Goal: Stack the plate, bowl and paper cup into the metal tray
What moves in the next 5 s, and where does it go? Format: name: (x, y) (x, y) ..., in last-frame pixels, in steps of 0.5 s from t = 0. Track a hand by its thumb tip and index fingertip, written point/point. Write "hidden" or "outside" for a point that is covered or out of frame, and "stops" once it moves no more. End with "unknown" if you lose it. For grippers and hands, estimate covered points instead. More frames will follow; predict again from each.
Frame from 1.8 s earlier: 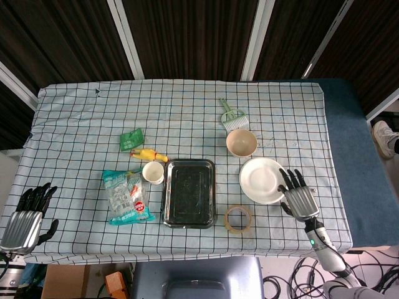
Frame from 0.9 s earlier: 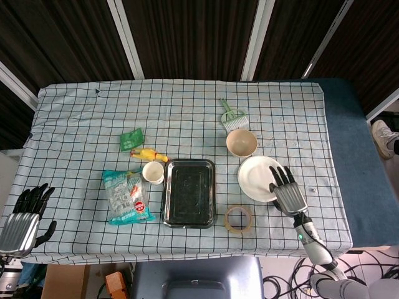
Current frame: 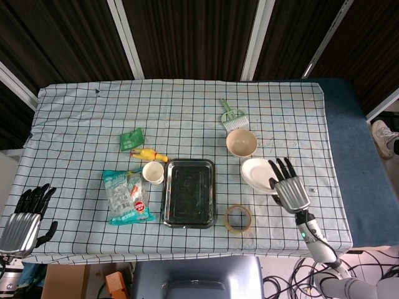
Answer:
white paper plate: (263, 176) (227, 162) (201, 174) (188, 185) (186, 189) (187, 189) (189, 189) stops
beige bowl: (241, 143) (235, 134) (227, 137) stops
right robot hand: (271, 181)/(269, 161) (236, 168)/(232, 147) (208, 178)/(202, 159) (192, 190)/(185, 172) (186, 195)/(181, 179) (185, 194)/(181, 185) (184, 194)/(177, 186) (186, 194)/(177, 184) (185, 194)/(175, 185) (200, 190)/(186, 172) (225, 157)/(219, 140)

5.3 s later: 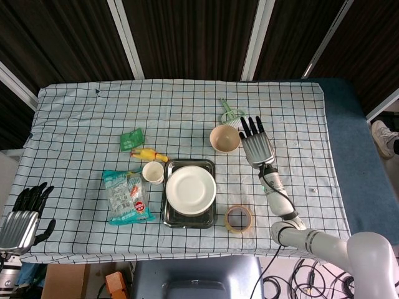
beige bowl: (225, 139) (225, 139) (225, 139) (229, 136) (215, 145) (192, 167) (187, 181) stops
left robot hand: (54, 220)/(53, 186) (53, 219)/(52, 186) (52, 219)/(52, 186) (54, 220)/(54, 186) (55, 221)/(55, 187) (55, 221)/(56, 187) (55, 222)/(54, 187) (55, 222)/(54, 187) (56, 221)/(55, 187) (52, 220)/(51, 186) (46, 221)/(44, 186)
right robot hand: (241, 134)/(242, 118) (230, 137)/(231, 121) (224, 143)/(224, 125) (226, 140)/(227, 122) (214, 150)/(212, 131) (194, 175)/(187, 156) (189, 190)/(180, 171) (189, 188)/(182, 171) (191, 182)/(186, 165) (171, 167)/(168, 150) (159, 168)/(156, 152)

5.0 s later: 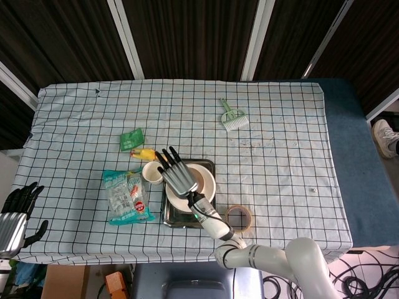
white paper cup: (153, 173) (153, 173) (157, 172) (166, 171) (184, 174) (192, 182) (190, 184) (186, 183) stops
left robot hand: (46, 221)/(44, 186) (44, 221)/(41, 186) (45, 221)/(42, 186) (49, 220)/(46, 185) (55, 218)/(55, 184) (54, 217)/(53, 183) (51, 217)/(49, 183) (51, 217)/(49, 183) (51, 218)/(50, 184) (51, 220)/(49, 186) (50, 221)/(48, 187)
right robot hand: (159, 168)/(156, 152) (152, 171)/(148, 154) (153, 171)/(148, 152) (163, 170)/(157, 150) (183, 174)/(176, 153) (189, 180)/(184, 162) (185, 183)/(181, 166) (183, 181)/(180, 168) (194, 186)/(187, 174) (247, 198)/(234, 166) (322, 210)/(324, 174)

